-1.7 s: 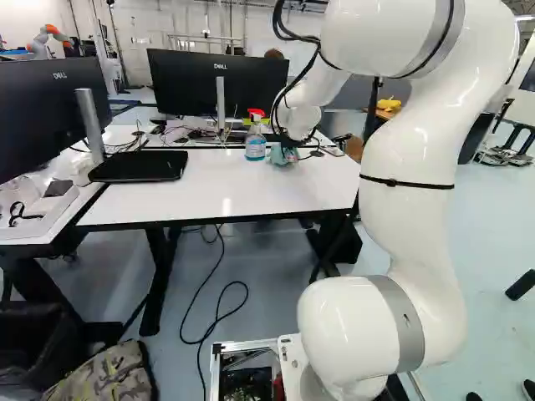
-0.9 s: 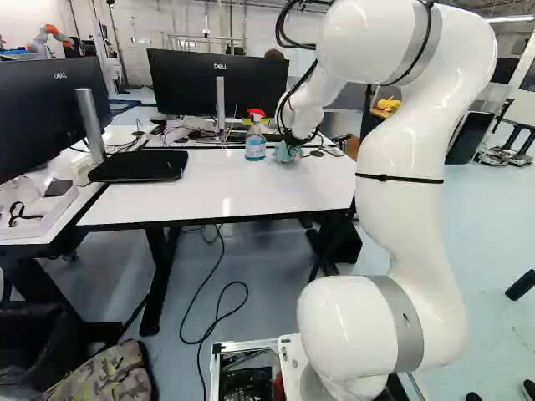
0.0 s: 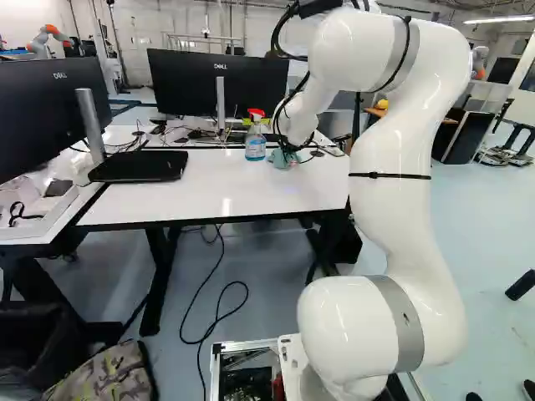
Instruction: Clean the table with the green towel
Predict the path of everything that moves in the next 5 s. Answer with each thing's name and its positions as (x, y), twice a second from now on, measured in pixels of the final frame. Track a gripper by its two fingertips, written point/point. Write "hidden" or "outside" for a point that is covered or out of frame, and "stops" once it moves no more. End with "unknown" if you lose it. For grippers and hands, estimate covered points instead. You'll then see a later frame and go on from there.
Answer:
green towel: (283, 159) (283, 160) (282, 161) (283, 164) (289, 165) (296, 164) (298, 162) (301, 159) (297, 160) (288, 163) (285, 166)
robot's right gripper: (285, 152)/(286, 153) (285, 155)/(286, 155) (284, 159)/(285, 160) (285, 163)/(286, 163) (291, 166)/(293, 166) (301, 165)/(303, 165) (309, 163)/(311, 163) (308, 159)/(310, 159) (299, 157)/(300, 158) (291, 160)/(293, 160) (285, 163)/(287, 163)

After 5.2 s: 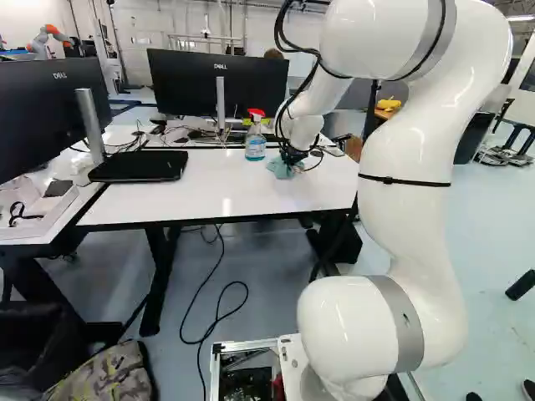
green towel: (283, 168) (290, 167) (298, 164) (298, 161) (294, 161) (295, 158) (291, 157) (284, 158) (277, 160) stops
robot's right gripper: (286, 165)/(287, 165) (295, 167)/(296, 167) (303, 164)/(305, 164) (303, 160)/(305, 161) (297, 158)/(298, 159) (298, 152)/(299, 152) (296, 147)/(297, 147) (287, 149)/(288, 149) (279, 152)/(281, 152) stops

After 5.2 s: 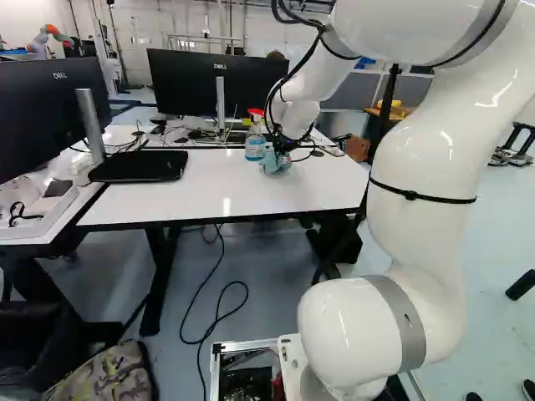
green towel: (275, 162) (278, 161) (283, 158) (288, 154) (291, 155) (290, 158) (289, 159) (290, 160) (294, 160) (299, 159) (298, 156)
robot's right gripper: (277, 153)/(279, 154) (279, 153)/(281, 153) (285, 149)/(287, 150) (291, 146)/(292, 146) (294, 147)/(295, 148) (293, 154)/(294, 154) (292, 156)/(294, 157) (292, 160)/(293, 160) (298, 161)/(299, 162) (305, 161)/(307, 161) (303, 157)/(304, 157)

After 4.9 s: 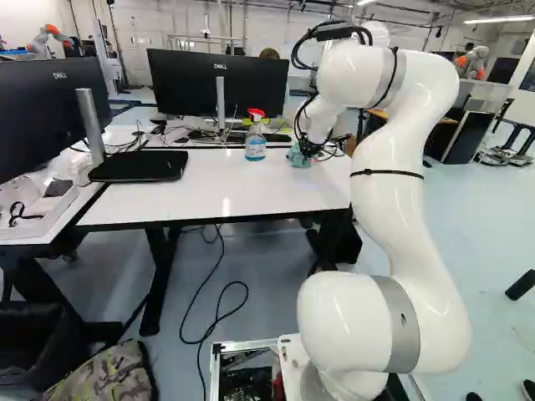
green towel: (299, 156) (292, 157) (288, 159) (291, 161) (299, 161) (300, 158) (297, 157) (294, 155) (291, 154) (288, 155) (283, 156)
robot's right gripper: (304, 157)/(305, 158) (296, 156)/(298, 156) (290, 158)/(291, 159) (295, 162)/(297, 162) (305, 162)/(307, 163) (307, 159)/(309, 159) (298, 157)/(299, 158) (293, 155)/(294, 155) (294, 148)/(295, 148) (291, 147)/(292, 147) (284, 149)/(285, 149)

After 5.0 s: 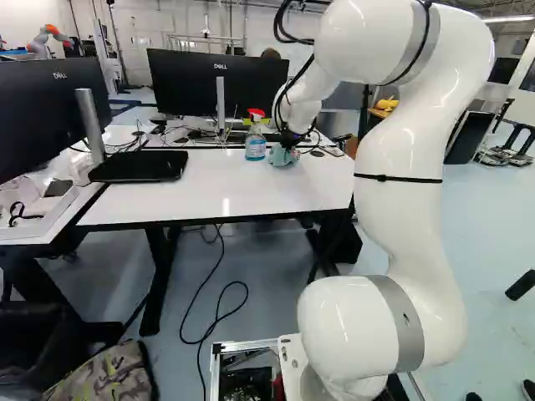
green towel: (283, 156) (276, 160) (273, 162) (272, 163) (270, 163) (268, 164) (271, 169) (282, 168) (293, 169) (305, 169) (311, 175)
robot's right gripper: (284, 149)/(285, 149) (277, 152)/(278, 152) (273, 155)/(274, 155) (273, 155)/(274, 155) (272, 152)/(274, 152) (268, 154)/(270, 154) (272, 159)/(273, 159) (283, 160)/(285, 160) (296, 160)/(297, 160) (308, 160)/(310, 161) (316, 160)/(324, 162)

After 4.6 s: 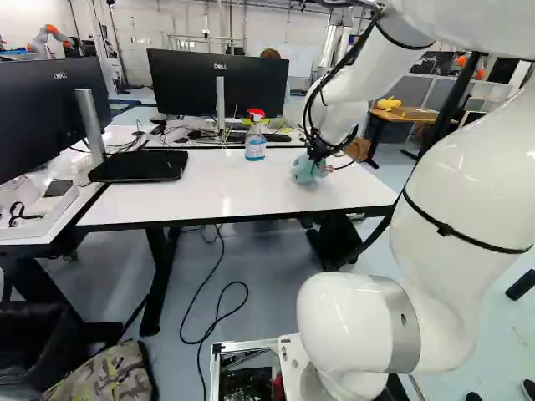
green towel: (308, 170) (312, 176) (315, 181) stops
robot's right gripper: (310, 161)/(312, 161) (314, 159)/(327, 163) (306, 155)/(338, 163) (299, 150)/(333, 157) (288, 151)/(322, 158) (275, 152)/(310, 157) (262, 153)/(297, 157) (261, 154)/(295, 157) (262, 156)/(297, 159) (265, 161)/(299, 163) (269, 168)/(303, 169)

